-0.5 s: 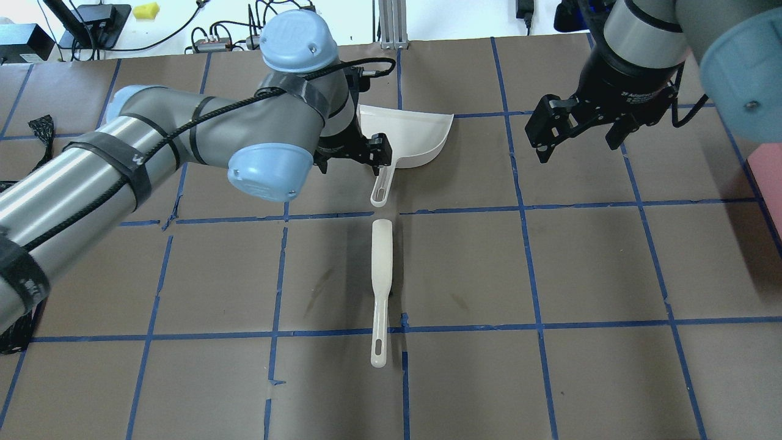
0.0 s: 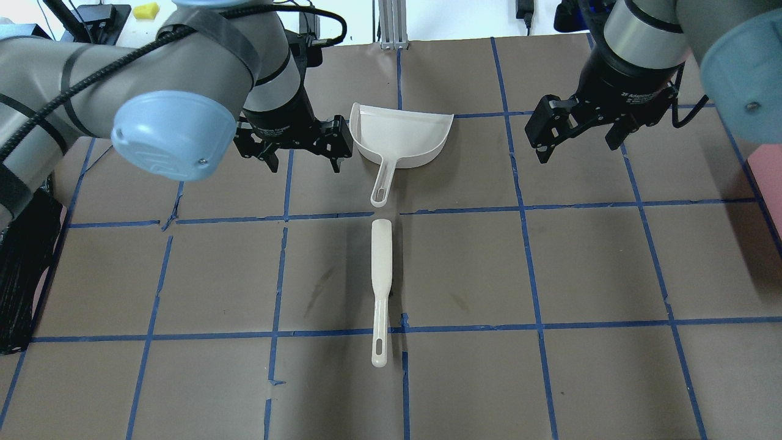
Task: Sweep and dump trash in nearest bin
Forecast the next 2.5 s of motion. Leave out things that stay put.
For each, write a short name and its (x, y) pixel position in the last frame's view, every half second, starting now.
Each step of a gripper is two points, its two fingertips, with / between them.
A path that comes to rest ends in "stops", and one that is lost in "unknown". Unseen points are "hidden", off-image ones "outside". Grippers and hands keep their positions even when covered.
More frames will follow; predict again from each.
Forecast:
robot's left gripper: (280, 169)/(336, 168) (180, 145)/(246, 143) (160, 141)/(227, 139) stops

